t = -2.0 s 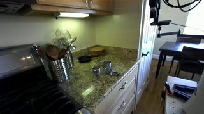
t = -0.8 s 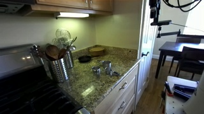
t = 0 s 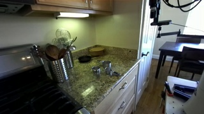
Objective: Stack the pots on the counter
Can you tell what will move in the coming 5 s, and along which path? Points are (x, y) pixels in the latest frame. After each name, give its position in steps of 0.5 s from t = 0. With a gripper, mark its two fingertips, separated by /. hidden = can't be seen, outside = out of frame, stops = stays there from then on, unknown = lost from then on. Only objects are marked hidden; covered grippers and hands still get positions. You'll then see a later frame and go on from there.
gripper: (155, 23)/(152, 18) (155, 23)/(152, 18) (155, 23)/(152, 18) (150, 25)/(148, 21) (139, 33)/(135, 32) (134, 43)/(130, 44) (132, 47)/(128, 49) (130, 50)/(126, 53) (128, 52)/(123, 55) (125, 55)/(121, 57) (120, 57)/(115, 60)

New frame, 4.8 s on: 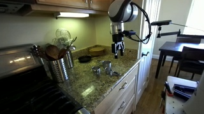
gripper: (122, 56)/(117, 58) (120, 59)/(114, 62) (119, 62)/(113, 65) (118, 65)/(113, 69) (117, 65)/(112, 69) (116, 66)/(111, 70) (115, 67)/(110, 71) (116, 69)/(111, 72) (118, 70)/(112, 74) stops

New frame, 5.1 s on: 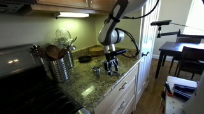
small steel measuring cup: (110, 71) (110, 71) (110, 72) (109, 69) (108, 67) (106, 65) (106, 66) (107, 68) stops
gripper: (117, 71)/(111, 75) (116, 73)/(112, 76) (115, 74)/(113, 75) (116, 73)/(114, 75) (113, 70)/(111, 72) (110, 67)/(108, 68) (109, 64)/(107, 65) (108, 64)/(106, 64) (110, 68)/(109, 69) (113, 67)/(109, 69) (114, 66)/(107, 69)

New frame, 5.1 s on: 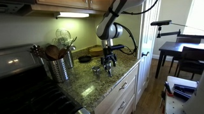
small steel measuring cup: (108, 69) (108, 69) (108, 69) (108, 69) (108, 69) (108, 69) (107, 67) (105, 64) (102, 62) (100, 62) (99, 64)
gripper: (114, 66)/(107, 69) (114, 67)/(106, 70) (113, 70)/(105, 72) (111, 72)/(107, 73) (111, 72)/(108, 73) (111, 72)/(108, 73) (110, 71)/(107, 71) (107, 67)/(104, 68) (105, 65)/(102, 66) (103, 65)/(100, 66) (102, 66)/(100, 67)

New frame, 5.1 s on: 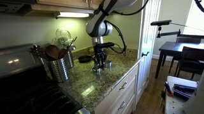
small steel measuring cup: (99, 65) (99, 66) (98, 66) (97, 67) (97, 69) stops
gripper: (103, 67)/(100, 68) (104, 68)/(102, 68) (103, 67)/(100, 68) (102, 68)/(100, 69) (103, 68)/(99, 69) (105, 65)/(97, 68) (104, 65)/(95, 68) (102, 65)/(93, 68) (101, 65)/(92, 67) (101, 67)/(92, 69) (102, 67)/(93, 69)

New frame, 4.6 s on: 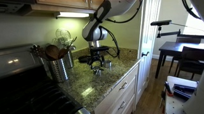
small steel measuring cup: (97, 69) (97, 69) (97, 69) (97, 69) (97, 69) (97, 69) (97, 68) (97, 68) (98, 67) (99, 64) (101, 61)
medium steel measuring cup: (97, 71) (97, 71) (97, 71) (97, 71) (97, 71) (97, 71) (97, 70) (97, 69) (97, 68) (99, 66) (101, 63)
gripper: (102, 67)/(93, 69) (102, 67)/(93, 69) (102, 67)/(93, 69) (102, 67)/(93, 70) (101, 67)/(92, 70) (101, 68)/(92, 70) (100, 68)/(93, 71) (101, 68)/(94, 70) (101, 67)/(94, 69) (102, 63)/(95, 65) (104, 60)/(97, 62)

